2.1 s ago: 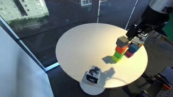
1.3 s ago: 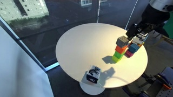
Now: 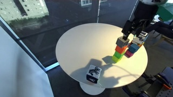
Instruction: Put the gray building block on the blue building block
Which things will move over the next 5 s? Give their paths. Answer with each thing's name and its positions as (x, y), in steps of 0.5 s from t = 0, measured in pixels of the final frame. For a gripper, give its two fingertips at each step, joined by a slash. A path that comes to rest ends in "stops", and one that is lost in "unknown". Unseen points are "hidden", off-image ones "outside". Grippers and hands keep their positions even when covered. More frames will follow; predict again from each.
gray building block: (122, 42) (122, 42) (122, 42) (122, 42) (122, 42) (122, 42) (122, 42) (123, 41) (127, 37) (131, 35) (135, 37)
gripper: (137, 35)/(125, 40) (134, 35)/(122, 39) (131, 36)/(120, 39) (129, 36)/(118, 39) (129, 36)/(118, 40) (129, 37)/(118, 41) (129, 38)/(118, 42) (127, 39)/(120, 42) (130, 35)/(124, 37) (136, 33)/(130, 34) (140, 34)/(135, 36)

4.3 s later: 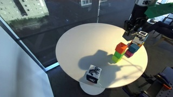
gray building block: (129, 35) (133, 36) (137, 38) (139, 39) (140, 41) (141, 43) (140, 43) stops
gripper: (134, 33)/(127, 35) (139, 33)/(133, 35) (142, 36)/(136, 38) (143, 37)/(139, 40) (144, 39)/(139, 42) (144, 41)/(140, 44) (143, 41)/(138, 44) (142, 41)/(138, 44) (143, 41)/(137, 44) (144, 39)/(136, 43) (147, 35)/(138, 39)

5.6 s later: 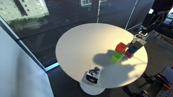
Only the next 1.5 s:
gripper: (154, 30)/(144, 33) (167, 27)/(155, 31) outside/(172, 25) outside

